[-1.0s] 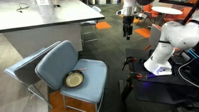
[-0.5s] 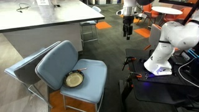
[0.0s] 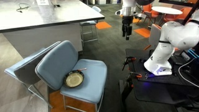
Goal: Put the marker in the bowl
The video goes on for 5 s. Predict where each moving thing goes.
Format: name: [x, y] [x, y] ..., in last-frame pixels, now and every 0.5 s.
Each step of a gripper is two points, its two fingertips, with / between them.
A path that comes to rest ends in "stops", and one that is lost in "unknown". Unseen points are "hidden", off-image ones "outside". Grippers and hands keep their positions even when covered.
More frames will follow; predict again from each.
orange marker: [82, 69] [82, 69] [82, 69] [82, 69] [82, 69] [82, 69] [82, 69] [82, 69] [81, 68] [80, 64] [79, 68]
gripper: [123, 37]/[127, 40] [108, 41]/[112, 47] [93, 51]/[96, 57] [87, 59]/[89, 65] [84, 62]/[86, 68] [83, 64]/[85, 70] [84, 65]/[85, 70] [84, 67]/[86, 70] [84, 68]/[85, 69] [83, 63]/[83, 64] [81, 65]/[82, 65]

